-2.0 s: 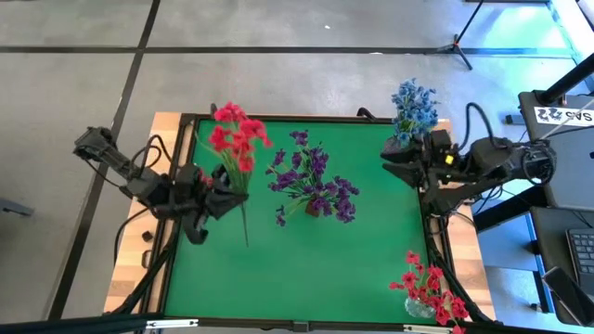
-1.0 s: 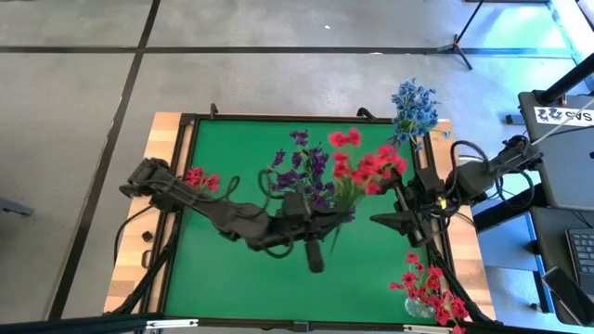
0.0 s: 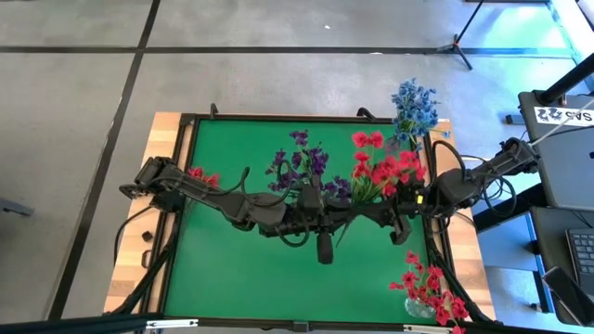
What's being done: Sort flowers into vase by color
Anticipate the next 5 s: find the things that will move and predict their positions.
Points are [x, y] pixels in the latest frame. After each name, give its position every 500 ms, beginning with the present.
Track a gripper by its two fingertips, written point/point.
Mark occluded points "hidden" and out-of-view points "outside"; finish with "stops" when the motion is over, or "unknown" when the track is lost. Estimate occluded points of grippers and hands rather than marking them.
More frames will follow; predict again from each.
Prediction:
red flower bunch: [381, 176] [405, 164] [478, 150] [488, 188] [484, 234] [491, 260] [486, 265] [481, 266] [470, 274] [459, 281] [453, 285]
robot's left gripper: [362, 210]/[362, 211] [350, 220]/[351, 228] [312, 240]/[312, 252] [308, 217]/[311, 225] [309, 202]/[313, 207] [305, 191]/[309, 195] [305, 190]/[309, 194] [304, 192]/[309, 196] [305, 192]/[309, 195] [305, 188]/[310, 192] [301, 197]/[306, 201]
robot's right gripper: [351, 206]/[347, 195] [361, 200]/[360, 199] [450, 200]/[449, 200] [458, 235]/[457, 234] [461, 271]/[461, 270] [468, 289]/[467, 289] [462, 298]/[461, 298] [463, 298]/[462, 298] [457, 304]/[452, 302] [457, 301]/[444, 296] [450, 281]/[437, 274]

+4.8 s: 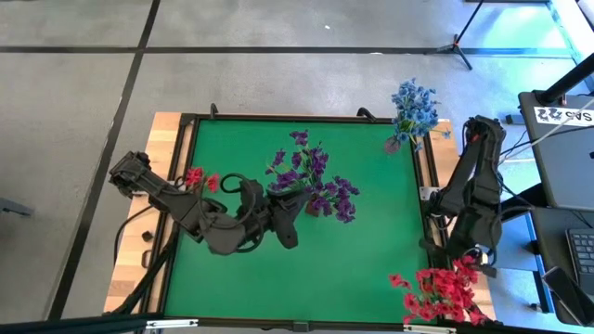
red flower bunch: [196, 192] [196, 192] [196, 192] [195, 192] [195, 192] [194, 192] [219, 202] [243, 213] [269, 221] [301, 221] [325, 213]
robot's left gripper: [305, 191]/[309, 194] [294, 217]/[299, 221] [239, 243]/[245, 246] [208, 237]/[215, 239] [206, 208]/[214, 210] [195, 190]/[202, 193] [202, 188]/[205, 190] [236, 201]/[236, 201] [261, 224]/[261, 224] [286, 243]/[286, 244] [339, 205]/[339, 205]
robot's right gripper: [451, 290]/[438, 285] [453, 261]/[441, 253] [450, 229]/[443, 219] [433, 221]/[429, 211] [434, 224]/[431, 214] [430, 223]/[427, 213] [429, 222]/[428, 213] [430, 221]/[428, 212] [430, 208]/[428, 200] [435, 176]/[429, 167] [437, 205]/[426, 182]

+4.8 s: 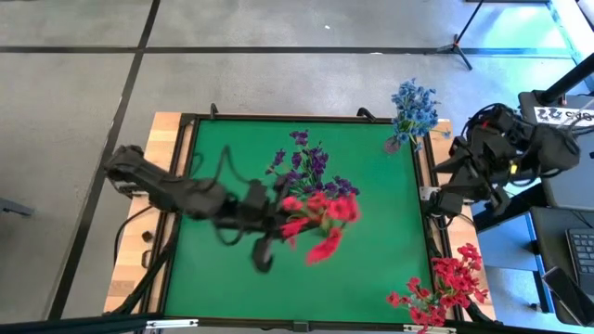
red flower bunch: [320, 221] [331, 202] [343, 186] [353, 187] [351, 198] [369, 189] [388, 179] [436, 156] [449, 164] [427, 201] [405, 238]
robot's left gripper: [318, 224]/[318, 225] [339, 205]/[339, 205] [346, 195]/[346, 195] [353, 190]/[353, 190] [351, 204]/[350, 204] [352, 204]/[351, 205] [351, 202]/[349, 207] [324, 253]/[315, 266] [325, 249]/[318, 262] [321, 263]/[313, 276] [324, 259]/[317, 273]
robot's right gripper: [439, 188]/[430, 173] [434, 212]/[424, 186] [378, 225]/[368, 199] [357, 232]/[348, 216] [359, 224]/[356, 219] [363, 235]/[356, 226] [366, 228]/[365, 226] [430, 185]/[429, 184] [458, 198]/[457, 197] [414, 231]/[413, 230] [412, 258]/[412, 258]

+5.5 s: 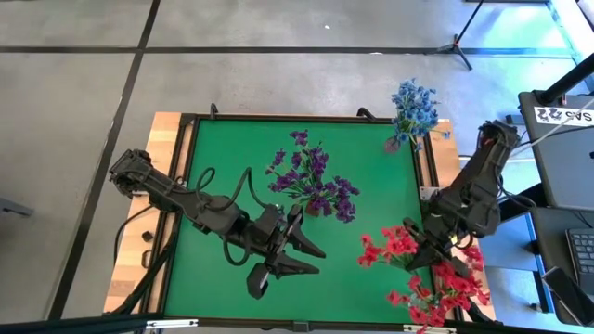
red flower bunch: [458, 277] [470, 285] [475, 289] [479, 291] [484, 288] [488, 285] [484, 279] [496, 289] [498, 297] [487, 303] [485, 305]
red flower bunch: [394, 251] [403, 254] [414, 265] [429, 281] [438, 293] [443, 298] [434, 285] [439, 286] [441, 283] [438, 273] [438, 272]
red flower bunch: [428, 303] [432, 302] [435, 303] [438, 306] [447, 309] [451, 311] [450, 313] [447, 313] [443, 313] [433, 305] [431, 301]
robot's right gripper: [406, 269]/[405, 268] [415, 273]/[415, 272] [424, 282]/[423, 281] [433, 291]/[432, 290] [434, 297]/[432, 296] [438, 301]/[436, 300] [437, 295]/[429, 290] [454, 295]/[433, 282] [441, 291]/[422, 276] [430, 290]/[416, 276] [432, 289]/[428, 286]

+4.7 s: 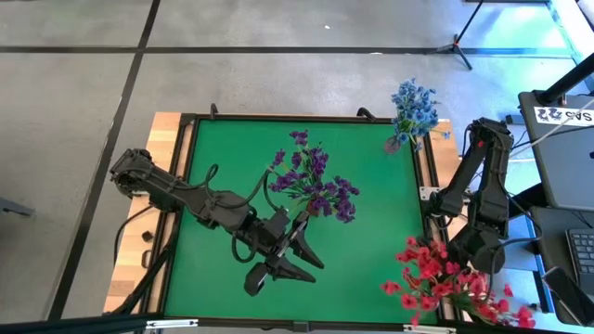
red flower bunch: [427, 297] [433, 304] stops
robot's left gripper: [322, 269]/[315, 281] [322, 269]/[315, 281] [323, 269]/[315, 281] [322, 269]/[315, 281] [321, 271]/[313, 283] [326, 243]/[316, 253] [320, 183]/[311, 191] [283, 144]/[276, 152] [251, 161]/[246, 171] [240, 182]/[237, 192] [234, 184]/[232, 193]
robot's right gripper: [429, 287]/[420, 280] [438, 292]/[430, 287] [455, 294]/[440, 284] [459, 283]/[445, 273] [463, 266]/[457, 262] [443, 244]/[442, 243] [418, 232]/[417, 232] [369, 174]/[369, 174] [387, 156]/[387, 156] [376, 166]/[376, 166] [408, 178]/[408, 178]

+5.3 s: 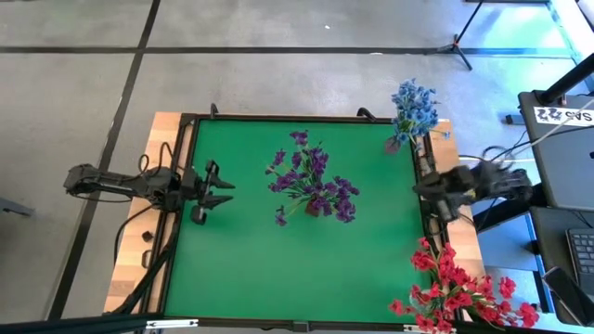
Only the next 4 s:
robot's right gripper: [413, 188]/[413, 188] [385, 171]/[385, 171] [374, 179]/[374, 179] [372, 174]/[372, 174] [372, 177]/[372, 177] [371, 183]/[371, 183] stops

